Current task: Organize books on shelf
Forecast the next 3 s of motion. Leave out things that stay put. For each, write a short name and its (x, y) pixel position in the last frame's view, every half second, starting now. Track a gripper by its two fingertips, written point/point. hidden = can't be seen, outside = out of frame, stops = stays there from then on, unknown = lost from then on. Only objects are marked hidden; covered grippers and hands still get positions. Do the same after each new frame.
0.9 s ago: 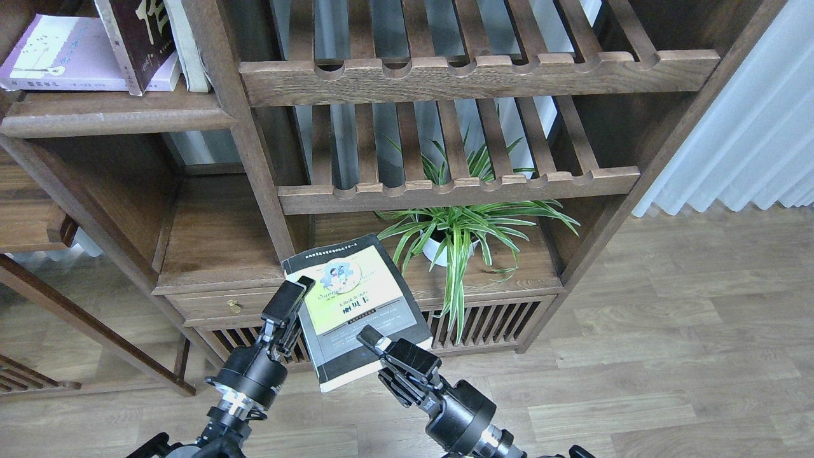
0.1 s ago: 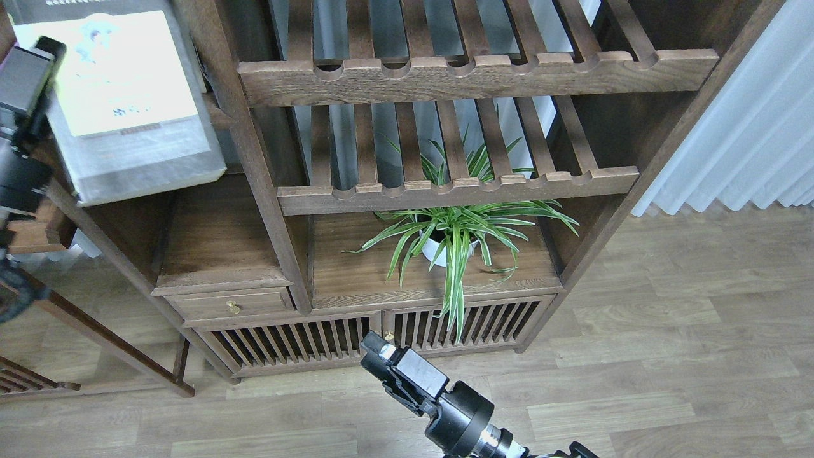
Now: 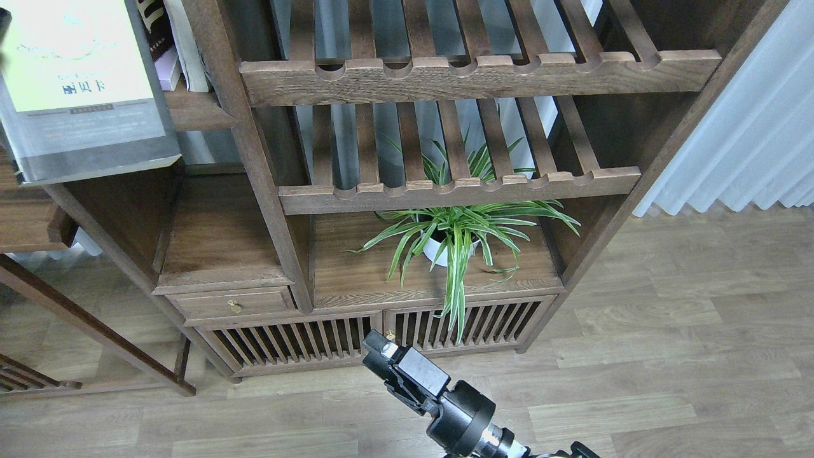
grey book with yellow-green cover: (79, 66) (53, 25) hidden hidden (131, 5) (147, 6) (147, 6)
dark maroon book: (137, 31) (119, 31) (97, 31) stops
robot's left gripper: outside outside outside outside outside outside (107, 54)/(176, 113)
robot's right gripper: (382, 322)/(341, 374) (382, 322)/(341, 374) (385, 317)/(343, 369) (416, 262)/(370, 305) (426, 232)/(377, 272) (433, 218)/(383, 258) (441, 210)/(390, 248)

